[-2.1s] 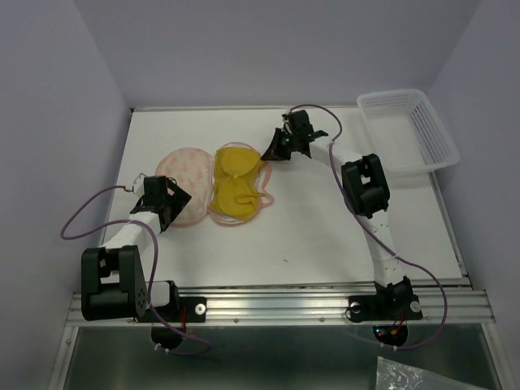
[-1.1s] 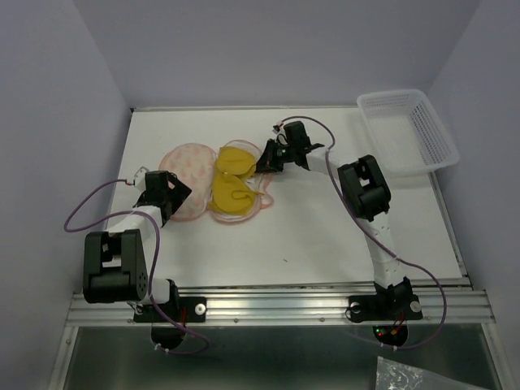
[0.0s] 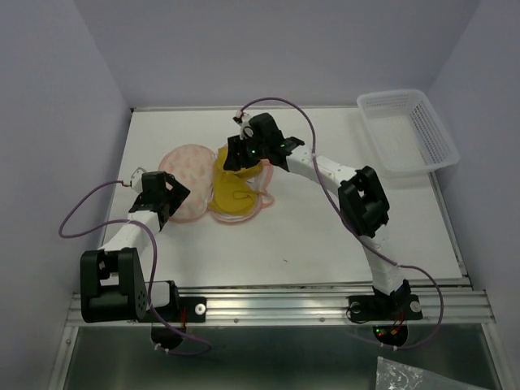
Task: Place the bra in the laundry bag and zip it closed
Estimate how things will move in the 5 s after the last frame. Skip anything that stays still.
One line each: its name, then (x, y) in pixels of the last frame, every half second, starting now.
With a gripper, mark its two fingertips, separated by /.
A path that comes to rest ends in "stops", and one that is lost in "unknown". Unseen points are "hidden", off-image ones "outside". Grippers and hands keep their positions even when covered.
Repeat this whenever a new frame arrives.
robot's left gripper: (169, 211)/(185, 192) (171, 213)/(186, 194) (167, 212)/(183, 192) (136, 219)/(148, 195) (140, 220)/(152, 197) (142, 216)/(155, 193) (143, 215)/(156, 192) (145, 215)/(158, 193) (146, 213)/(160, 191) (149, 214)/(163, 192) (150, 215)/(164, 194)
robot's right gripper: (225, 166)/(235, 163) (225, 180)/(230, 178) (220, 178)/(228, 174) (234, 165)/(245, 160) (265, 199)/(272, 186) (262, 199)/(265, 188) (260, 197)/(260, 195) (252, 191)/(252, 190) (247, 185)/(247, 184) (237, 195)/(237, 193) (235, 202)/(240, 183)

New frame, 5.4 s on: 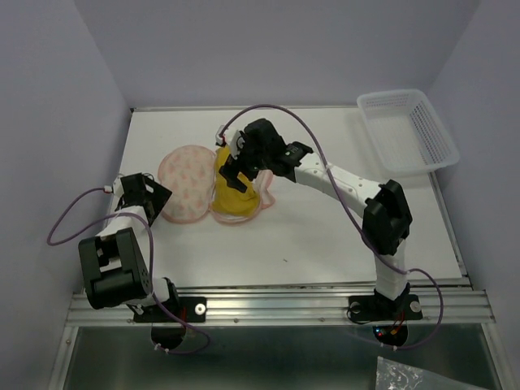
yellow bra: (236, 181) (236, 181) (240, 180) (241, 180) (243, 180) (245, 180) hidden (248, 179) (246, 179) hidden hidden
pink patterned laundry bag: (213, 184) (214, 183) (216, 182) (228, 179) (238, 177) (247, 176) (246, 177) (249, 177) (247, 177) (250, 179) (278, 175)
robot's left gripper: (154, 216)/(167, 195) (163, 206)/(166, 203) (167, 201)/(167, 201) (190, 178)/(190, 178) (230, 168)/(230, 168) (258, 181)/(258, 181) (259, 189)/(283, 192) (225, 170)/(252, 163) (176, 187)/(197, 170) (171, 195)/(190, 176) (173, 195)/(193, 176)
robot's right gripper: (227, 185)/(239, 161) (251, 170)/(273, 157) (266, 168)/(289, 161) (272, 168)/(297, 162) (279, 170)/(304, 165) (288, 171)/(314, 169) (301, 172)/(327, 173) (286, 180)/(311, 178) (226, 194)/(246, 182) (232, 208)/(251, 197) (277, 192)/(298, 183)

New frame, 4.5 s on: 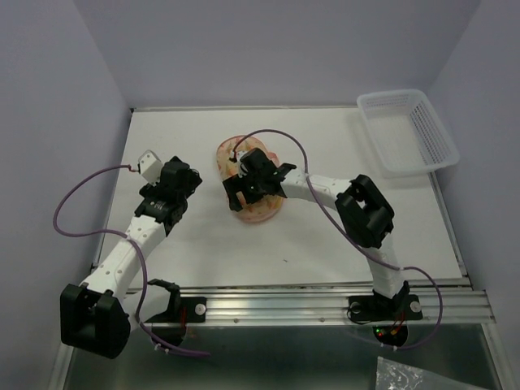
pink patterned laundry bag: (250, 179) (278, 175) (293, 152) (292, 151) (294, 151) (294, 148) (293, 146) (292, 144) (294, 141) (290, 152) (284, 163)
robot's left gripper: (171, 195)/(190, 176) (173, 194)/(193, 176) (186, 192)/(207, 176) (198, 191)/(220, 179) (213, 194)/(235, 185) (211, 196)/(234, 188) (207, 196)/(230, 188) (206, 196)/(230, 188) (206, 195)/(229, 187) (212, 188)/(235, 182) (226, 180)/(249, 176)
robot's right gripper: (232, 208)/(251, 197) (277, 192)/(298, 182) (289, 166)/(310, 156) (283, 167)/(304, 155) (277, 178)/(286, 156) (283, 179)/(288, 156) (281, 172)/(287, 149) (276, 165)/(282, 142) (277, 157)/(279, 151) (273, 163)/(274, 161) (263, 171)/(264, 170)

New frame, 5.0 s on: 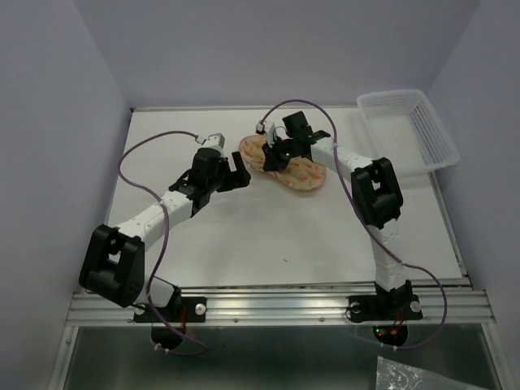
pink patterned laundry bag: (284, 163) (287, 174) (288, 175) (290, 176) (290, 178) (290, 177) (291, 174) (290, 173) (291, 170) (280, 170) (269, 170)
robot's left gripper: (226, 180)/(249, 176) (237, 185)/(252, 184) (246, 179)/(259, 179) (252, 177)/(258, 177) (254, 177)/(255, 177) (247, 186)/(247, 186) (245, 190)/(245, 190) (252, 196)/(252, 196) (262, 198)/(262, 198) (265, 202)/(265, 202) (262, 204)/(262, 204)
robot's right gripper: (263, 170)/(264, 169) (265, 182)/(266, 181) (265, 181)/(266, 181) (265, 182)/(266, 181) (266, 182)/(267, 181) (273, 182)/(274, 181) (281, 187)/(283, 185) (274, 198)/(283, 180) (267, 208)/(274, 193) (267, 197)/(272, 189) (270, 195)/(271, 194)

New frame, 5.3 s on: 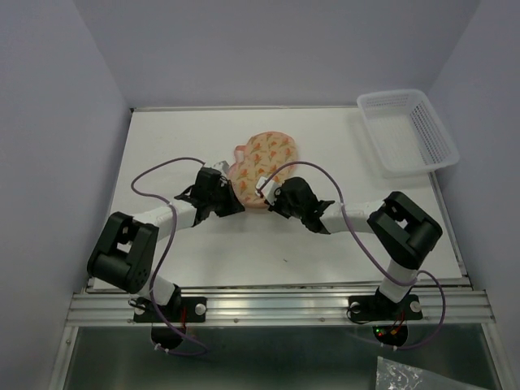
pink patterned laundry bag: (263, 170) (261, 168) (265, 167) (266, 171) (265, 172) (262, 173) (257, 177) (252, 180) (255, 185) (266, 188) (272, 190)
robot's left gripper: (244, 208)/(244, 208) (230, 195)/(230, 195) (245, 197)/(245, 197) (261, 203)/(261, 203) (264, 205)/(264, 205) (242, 193)/(242, 193) (218, 181)/(218, 181) (213, 178)/(213, 178) (236, 196)/(236, 196) (240, 201)/(240, 201) (240, 206)/(240, 206)
robot's right gripper: (276, 200)/(276, 198) (281, 198)/(282, 196) (282, 208)/(291, 190) (271, 219)/(277, 199) (273, 202)/(274, 201) (275, 202)/(276, 201) (281, 207)/(282, 206) (282, 206)/(285, 199) (276, 226)/(282, 205) (282, 215)/(295, 190) (268, 222)/(277, 196)

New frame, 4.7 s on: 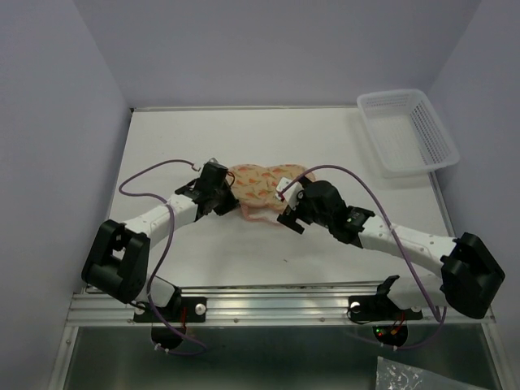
pink patterned laundry bag: (271, 188) (272, 191) (273, 190) (275, 190) (285, 201) (293, 207) (283, 198) (282, 196) (283, 196) (284, 194) (288, 200)
robot's left gripper: (239, 205)/(239, 205) (240, 207)/(240, 207) (243, 207)/(243, 207) (237, 206)/(237, 206) (231, 201)/(231, 201) (239, 199)/(239, 199) (231, 197)/(231, 197) (237, 197)/(237, 197) (240, 200)/(240, 200) (239, 205)/(239, 205) (239, 207)/(239, 207)
robot's right gripper: (286, 216)/(300, 191) (259, 222)/(265, 196) (248, 206)/(250, 200) (255, 207)/(256, 206) (263, 214)/(263, 212) (270, 217)/(270, 216) (258, 224)/(265, 197) (249, 228)/(254, 200) (244, 217)/(250, 194) (249, 204)/(249, 203) (256, 213)/(257, 211)

